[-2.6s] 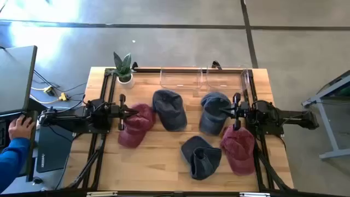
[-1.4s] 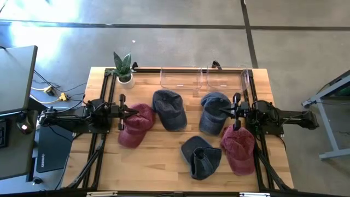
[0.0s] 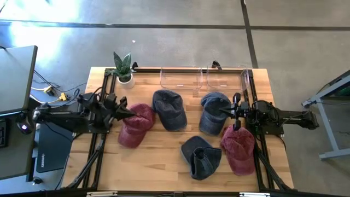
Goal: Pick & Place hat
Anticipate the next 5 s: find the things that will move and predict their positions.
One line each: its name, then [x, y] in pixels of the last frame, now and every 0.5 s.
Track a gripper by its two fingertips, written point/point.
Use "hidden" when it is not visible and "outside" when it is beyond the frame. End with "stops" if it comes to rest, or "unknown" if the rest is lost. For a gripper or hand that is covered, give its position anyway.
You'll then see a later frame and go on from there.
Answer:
blue baseball cap: [202, 158] [202, 158] [202, 158] [202, 158] [206, 158] [207, 153] [212, 137] [214, 118] [206, 113] [202, 113] [198, 116]
robot's left gripper: [136, 115]/[136, 115] [160, 120]/[160, 120] [173, 142]/[167, 147] [192, 154]/[185, 160] [190, 152]/[186, 155] [192, 150]/[192, 151] [188, 129]/[188, 130] [198, 123]/[198, 123] [189, 123]/[189, 123] [180, 122]/[180, 122] [177, 123]/[177, 123]
robot's right gripper: [220, 110]/[220, 109] [220, 110]/[220, 109] [220, 110]/[220, 109] [220, 110]/[220, 109] [220, 110]/[220, 109] [220, 110]/[220, 109] [219, 110]/[219, 110] [219, 110]/[219, 109] [236, 96]/[236, 96] [225, 108]/[224, 105] [210, 120]/[209, 112]

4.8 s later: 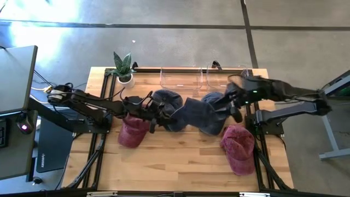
blue baseball cap: [199, 114] [195, 119] [194, 119] [193, 118] [192, 80] [187, 74] stops
robot's left gripper: [177, 122]/[177, 122] [177, 124]/[177, 124] [177, 124]/[177, 126] [169, 117]/[168, 122] [158, 100]/[158, 106] [156, 105]/[156, 110] [155, 105]/[155, 111] [155, 105]/[155, 111] [156, 98]/[158, 103] [159, 98]/[161, 103] [161, 101]/[163, 105]
robot's right gripper: [215, 113]/[215, 105] [205, 126]/[203, 121] [209, 123]/[209, 123] [196, 110]/[196, 110] [193, 64]/[193, 64] [185, 61]/[185, 61] [190, 66]/[191, 66] [196, 75]/[200, 74] [193, 93]/[195, 89] [187, 80]/[187, 80] [195, 79]/[195, 79]

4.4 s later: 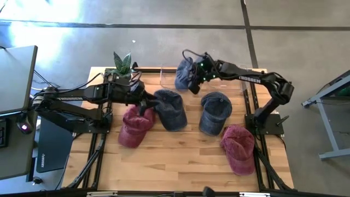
robot's right gripper: [187, 81]/[187, 81] [193, 80]/[193, 79] [198, 81]/[200, 77] [182, 62]/[182, 62] [195, 72]/[195, 72] [190, 69]/[190, 69] [196, 68]/[196, 68] [194, 75]/[194, 75] [189, 67]/[189, 67] [192, 73]/[192, 73] [201, 83]/[201, 83]

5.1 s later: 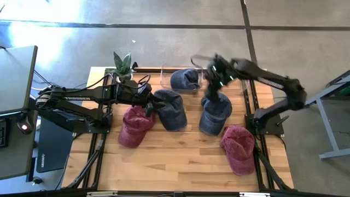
red baseball cap: [238, 149] [238, 149] [238, 149] [237, 151] [236, 152] [237, 152] [237, 152] [224, 143] [207, 131] [190, 119] [191, 104]
robot's right gripper: [206, 94]/[206, 94] [239, 141]/[239, 135] [237, 140]/[236, 131] [233, 140]/[233, 139] [231, 147]/[230, 147] [233, 145]/[233, 137] [231, 146]/[229, 139] [229, 146]/[229, 146] [215, 135]/[215, 134] [194, 119]/[194, 118] [197, 100]/[197, 99]

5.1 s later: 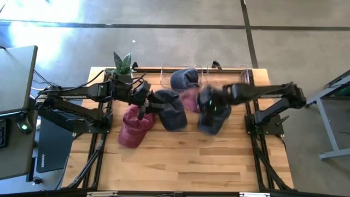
red baseball cap: [192, 101] [192, 144] [193, 154] [194, 153] [203, 153] [208, 153] [211, 153] [211, 154] [208, 155] [204, 156] [194, 152]
robot's left gripper: [165, 103]/[164, 109] [162, 110]/[161, 116] [160, 116]/[159, 122] [171, 135]/[172, 140] [189, 148]/[192, 150] [192, 155]/[192, 156] [202, 153]/[202, 153] [195, 148]/[195, 148] [187, 134]/[187, 134] [178, 143]/[178, 143] [161, 152]/[161, 152]
robot's right gripper: [197, 113]/[197, 112] [201, 161]/[201, 159] [200, 158]/[201, 152] [201, 151]/[201, 151] [213, 154]/[213, 154] [216, 152]/[215, 150] [220, 148]/[220, 148] [219, 150]/[219, 150] [219, 156]/[219, 156] [211, 163]/[211, 163] [194, 160]/[194, 160]

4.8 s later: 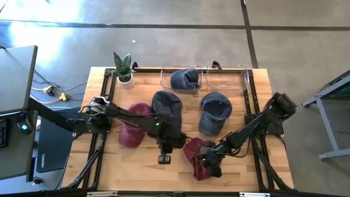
red baseball cap: [200, 158] [186, 142] [187, 142] [188, 143] [190, 143] [192, 143] [194, 144] [195, 146] [196, 148] [197, 151] [200, 157]
robot's left gripper: [169, 153]/[169, 153] [159, 148]/[159, 148] [163, 152]/[163, 152] [173, 157]/[173, 157] [175, 149]/[175, 149] [174, 146]/[174, 146] [169, 150]/[169, 150] [159, 154]/[159, 154] [161, 153]/[161, 153] [178, 142]/[178, 143] [194, 139]/[190, 151]
robot's right gripper: [204, 166]/[204, 166] [184, 148]/[184, 148] [206, 155]/[207, 153] [201, 156]/[204, 149] [200, 148]/[201, 148] [206, 148]/[206, 147] [214, 154]/[216, 146] [205, 172]/[201, 164] [201, 158]/[201, 157] [200, 151]/[200, 151] [202, 153]/[201, 152]

